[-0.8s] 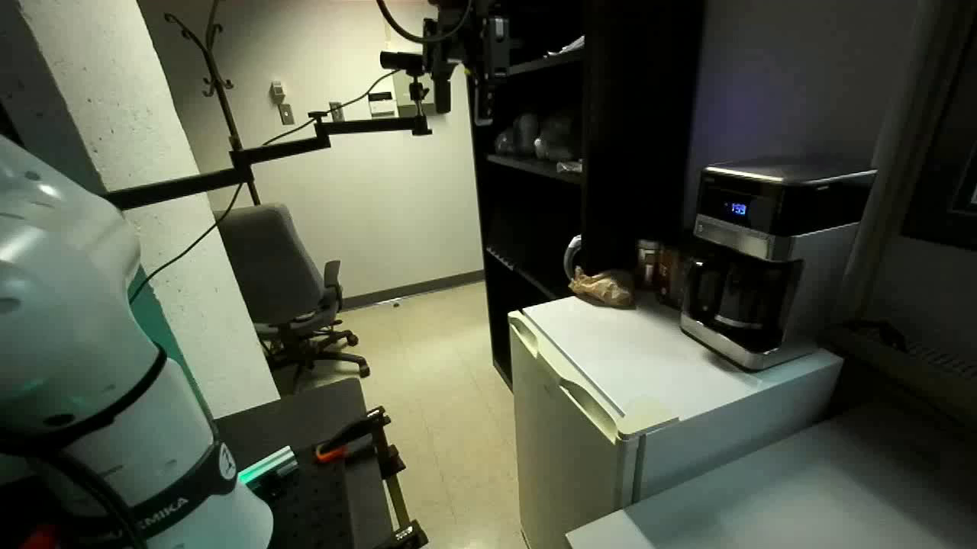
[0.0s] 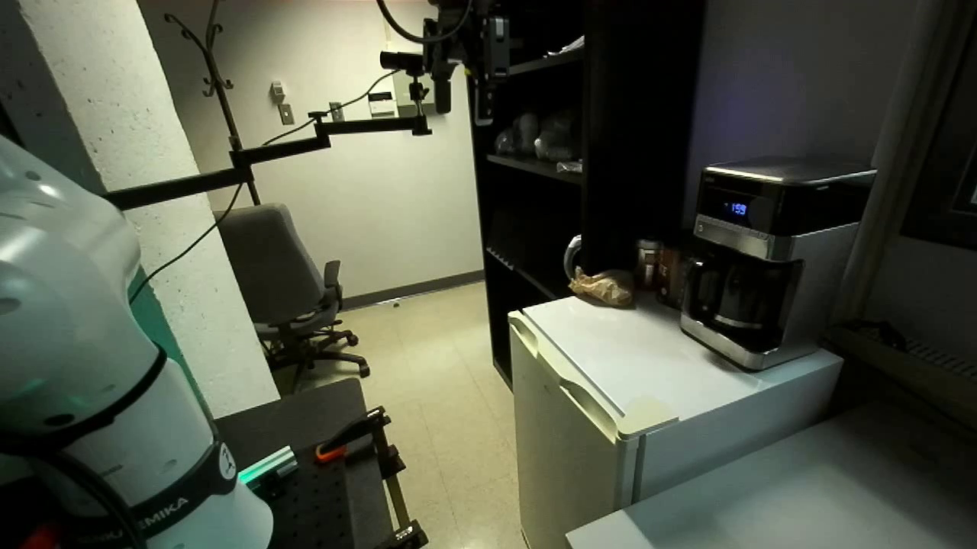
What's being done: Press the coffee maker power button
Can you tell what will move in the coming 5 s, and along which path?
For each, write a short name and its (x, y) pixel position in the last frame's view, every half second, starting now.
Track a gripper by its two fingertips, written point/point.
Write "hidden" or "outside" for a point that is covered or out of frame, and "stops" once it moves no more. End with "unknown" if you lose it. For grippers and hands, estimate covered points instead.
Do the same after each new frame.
gripper: (486, 125)/(448, 115) (508, 145)/(468, 133) (566, 187)/(522, 171) (614, 214)/(576, 202) (649, 230)/(637, 229) (681, 222)/(680, 222) (693, 220)/(693, 220) (694, 224)/(693, 224) (697, 230)/(697, 230) stops

